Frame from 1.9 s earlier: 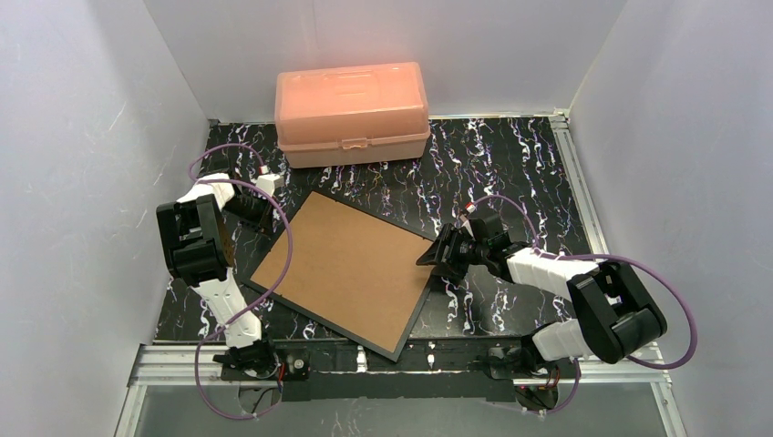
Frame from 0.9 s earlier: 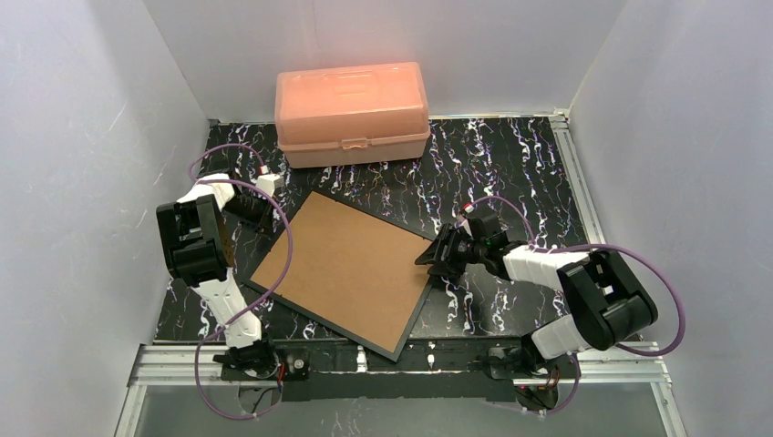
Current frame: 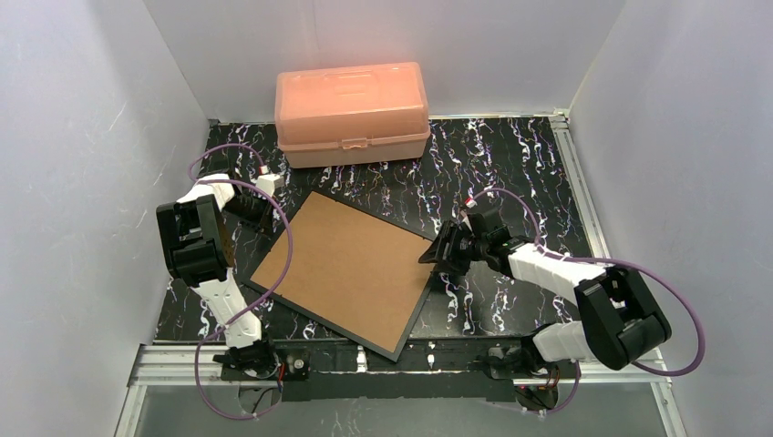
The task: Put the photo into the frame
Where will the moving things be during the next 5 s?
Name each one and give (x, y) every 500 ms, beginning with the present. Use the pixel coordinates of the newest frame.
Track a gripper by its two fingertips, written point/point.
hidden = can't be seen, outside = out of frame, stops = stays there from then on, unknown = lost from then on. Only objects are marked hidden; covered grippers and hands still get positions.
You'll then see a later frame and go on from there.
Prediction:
right gripper: (418, 262)/(436, 273) (418, 263)/(436, 274) (417, 262)/(435, 274) (419, 267)/(437, 278) (408, 281)/(427, 289) (399, 313)/(418, 319) (396, 316)/(416, 322) (395, 316)/(415, 322) (392, 316)/(413, 323) (387, 315)/(408, 324) (397, 307)/(417, 315)

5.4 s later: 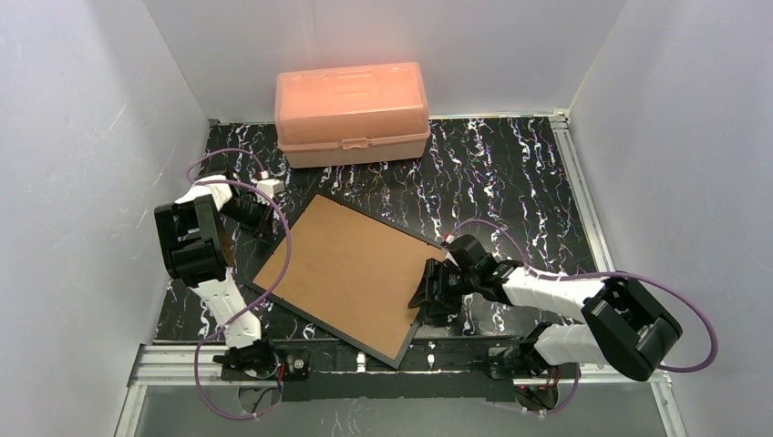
black picture frame with brown backing: (350, 274) (357, 257) (368, 258) (368, 260) (368, 260) (368, 260) (368, 260) (368, 260) (368, 260) (367, 258) (356, 257)
left gripper: (266, 239)/(274, 232) (266, 239)/(274, 232) (275, 247)/(282, 239) (275, 247)/(283, 239) (275, 247)/(283, 239) (275, 247)/(283, 239) (275, 247)/(283, 239) (275, 247)/(283, 239) (275, 250)/(283, 241) (271, 261)/(279, 252) (271, 280)/(279, 270)
right gripper: (408, 307)/(426, 317) (418, 273)/(436, 283) (431, 280)/(448, 288) (431, 289)/(449, 298) (431, 287)/(449, 295) (430, 285)/(448, 292) (429, 286)/(447, 294) (424, 285)/(444, 294) (432, 266)/(457, 272) (426, 252)/(453, 257) (407, 231)/(434, 235)

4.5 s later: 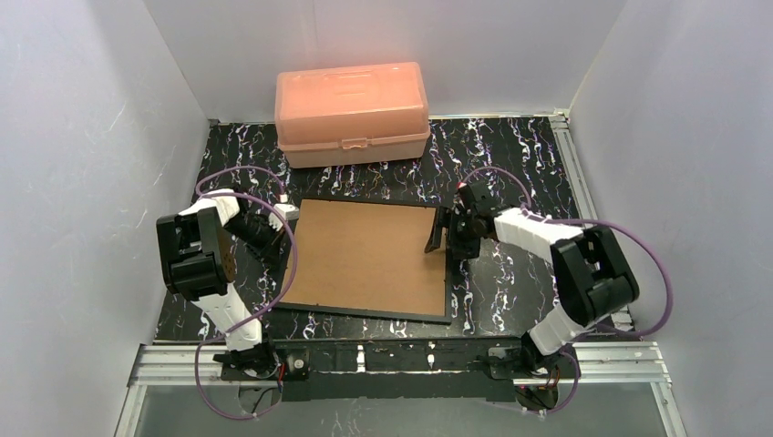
black picture frame with brown backing: (367, 258) (355, 257) (353, 257) (353, 257) (352, 254) stops
left gripper: (271, 262)/(279, 252) (271, 281)/(279, 271) (269, 232)/(278, 226) (271, 218)/(281, 213) (273, 227)/(282, 221) (275, 232)/(284, 225) (280, 217)/(289, 211) (285, 211)/(295, 206) stops
right gripper: (425, 251)/(453, 256) (406, 229)/(433, 234) (420, 256)/(448, 266) (420, 278)/(446, 292) (417, 274)/(441, 289) (416, 263)/(437, 278) (416, 257)/(434, 272) (414, 258)/(431, 274) stops

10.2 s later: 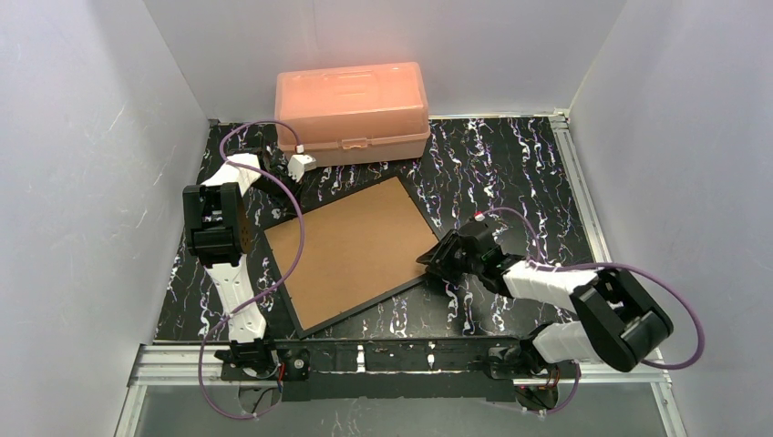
right gripper: (417, 260)/(428, 273) (400, 268)/(414, 280) (380, 285)/(396, 297) (376, 284)/(394, 296) (376, 284)/(393, 296) (376, 284)/(392, 295) (374, 282)/(389, 294) (370, 278)/(385, 289) (373, 275)/(387, 283) (379, 284)/(395, 295) (374, 279)/(390, 289)

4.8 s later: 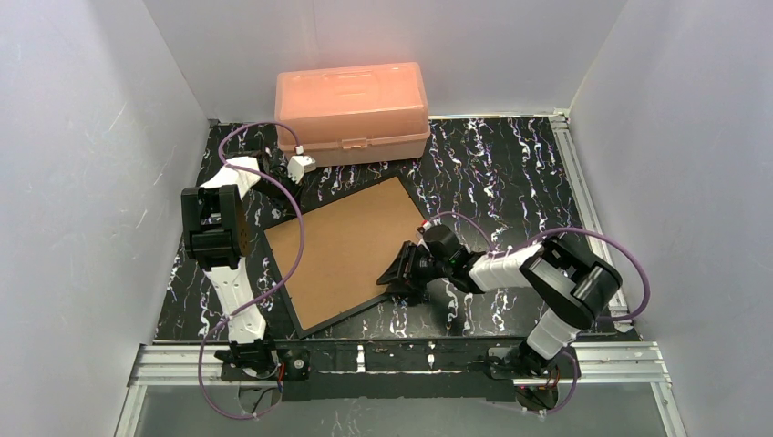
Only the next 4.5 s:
black picture frame with brown backing: (353, 251) (356, 256) (362, 259) (362, 260) (362, 260) (368, 253) (366, 246) stops
left gripper: (287, 211)/(297, 205) (290, 214)/(300, 208) (290, 215)/(300, 209) (282, 263)/(297, 249) (287, 322)/(309, 276) (290, 324)/(313, 281) (290, 291)/(313, 256) (303, 259)/(304, 220) (290, 251)/(293, 225) (276, 245)/(282, 232)
right gripper: (377, 282)/(393, 293) (367, 272)/(384, 279) (378, 257)/(392, 259) (414, 248)/(428, 242) (421, 226)/(439, 224) (423, 229)/(444, 227) (422, 228)/(446, 232) (430, 242)/(453, 250) (403, 272)/(422, 280) (374, 303)/(390, 311)

